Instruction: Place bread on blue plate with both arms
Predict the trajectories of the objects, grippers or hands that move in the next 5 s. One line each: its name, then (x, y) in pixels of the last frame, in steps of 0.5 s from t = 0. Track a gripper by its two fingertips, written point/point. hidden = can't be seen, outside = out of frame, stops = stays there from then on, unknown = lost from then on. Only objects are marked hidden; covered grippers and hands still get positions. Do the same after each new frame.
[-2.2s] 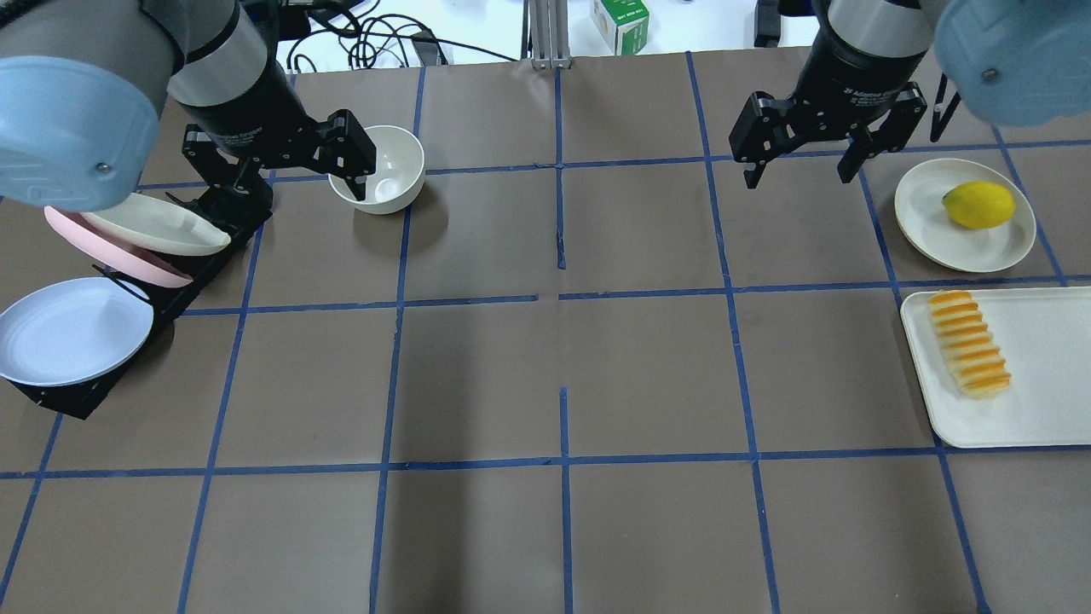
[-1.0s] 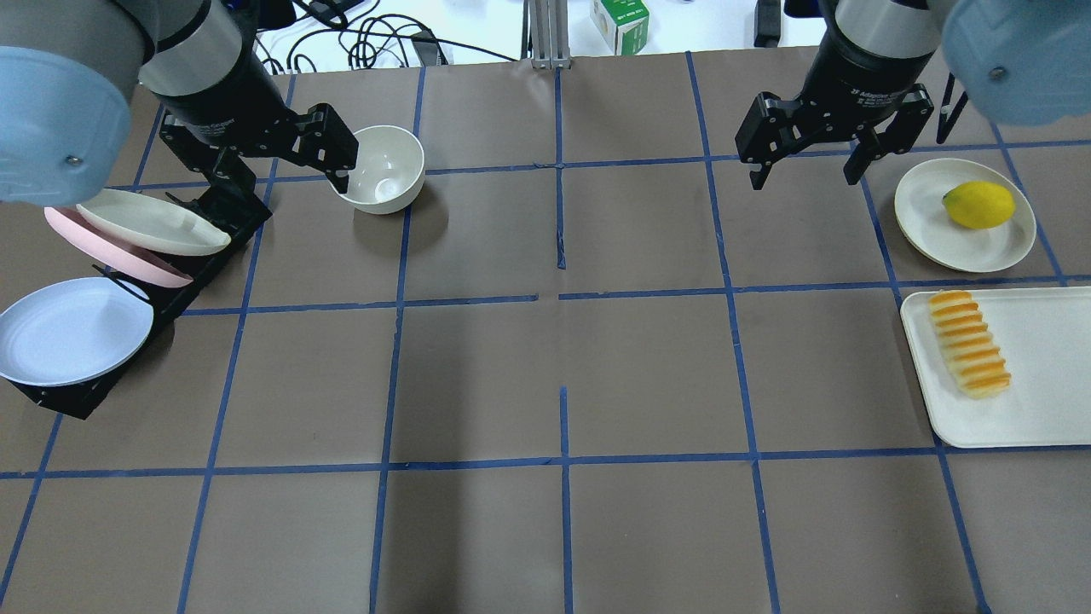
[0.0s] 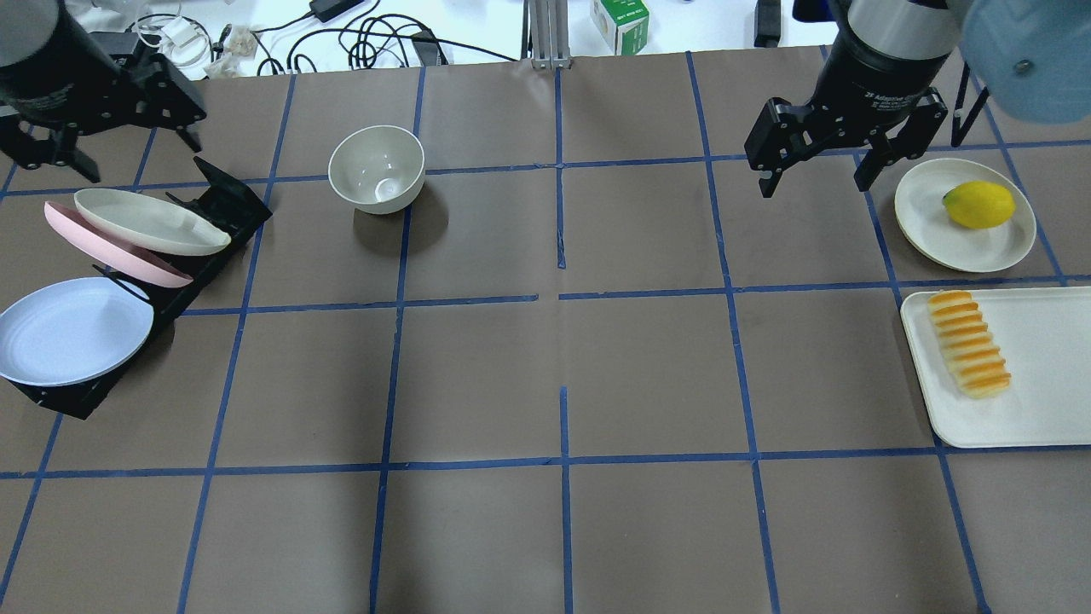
blue plate: (73, 331) (73, 331) (73, 331) (73, 331) (73, 331) (73, 331) (68, 330) (61, 329) (30, 329) (3, 323) (85, 258)
striped bread loaf: (968, 341) (968, 341) (968, 341) (968, 341) (968, 341) (970, 341) (970, 341) (970, 340) (975, 328) (982, 301) (951, 243)
robot's left gripper: (103, 176)/(196, 147) outside/(37, 179) outside outside outside outside/(4, 355) outside outside outside outside outside
robot's right gripper: (766, 190)/(854, 185) (838, 199)/(926, 191) (951, 267)/(1029, 263) (933, 328)/(1001, 324) (939, 350)/(1006, 346) (938, 362)/(1002, 357) (940, 360)/(1001, 355) (959, 359)/(979, 356) (969, 348)/(981, 346) (978, 317)/(986, 316) (984, 248)/(993, 245)

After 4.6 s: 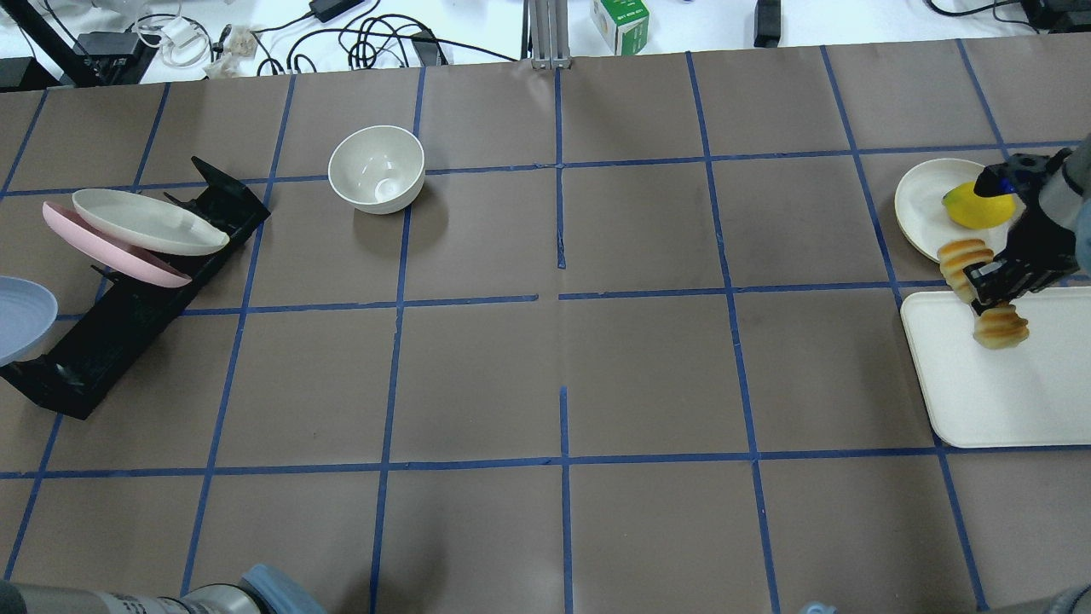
blue plate: (0, 321) (100, 247) (206, 179) (401, 210) (529, 238) (540, 254) stops
striped bread loaf: (984, 293) (946, 234) (907, 179) (843, 177) (800, 185) (774, 203) (700, 218) (612, 232) (587, 246) (563, 261) (545, 271)
robot's left gripper: outside outside (111, 210)/(111, 210) (380, 209)/(380, 209) (471, 269)/(471, 269) (480, 272)/(486, 268) (415, 227)/(465, 198) (309, 201)/(379, 178) (273, 189)/(352, 167) (263, 184)/(343, 161) (259, 179)/(340, 156)
robot's right gripper: (979, 308)/(988, 306) (980, 239)/(989, 237) (904, 202)/(913, 200) (812, 194)/(822, 192) (794, 208)/(803, 206) (784, 227)/(793, 226) (702, 239)/(711, 238) (570, 249)/(578, 248) (530, 277)/(539, 276) (522, 276)/(557, 274) (542, 240)/(603, 239)

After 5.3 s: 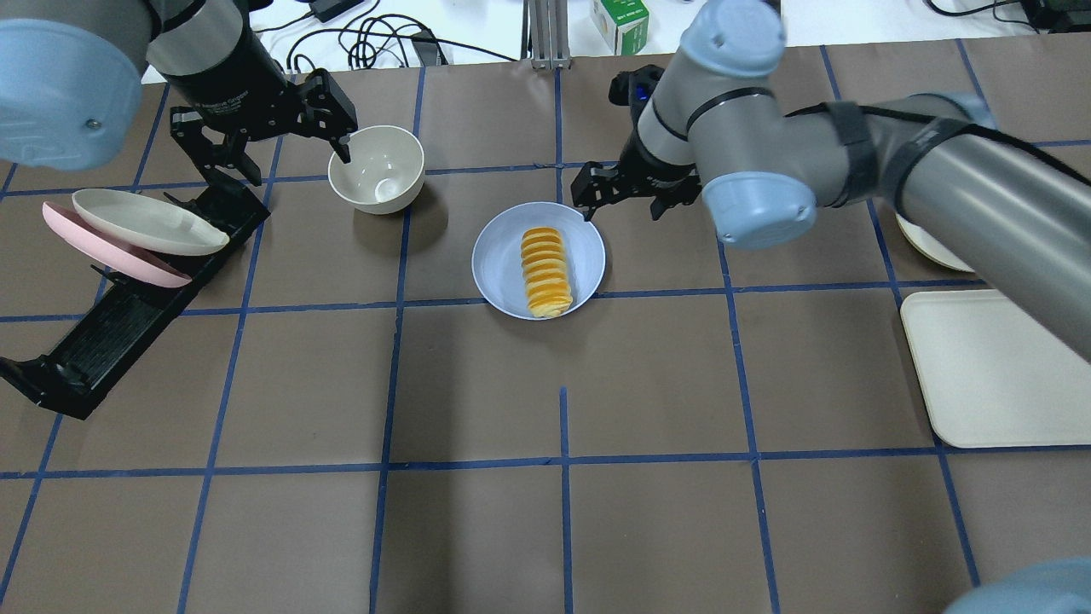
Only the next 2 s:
robot's right gripper: (592, 212)/(655, 212) (695, 151)/(772, 145) (721, 168)/(804, 153) (732, 188)/(813, 169) (728, 193)/(809, 177)

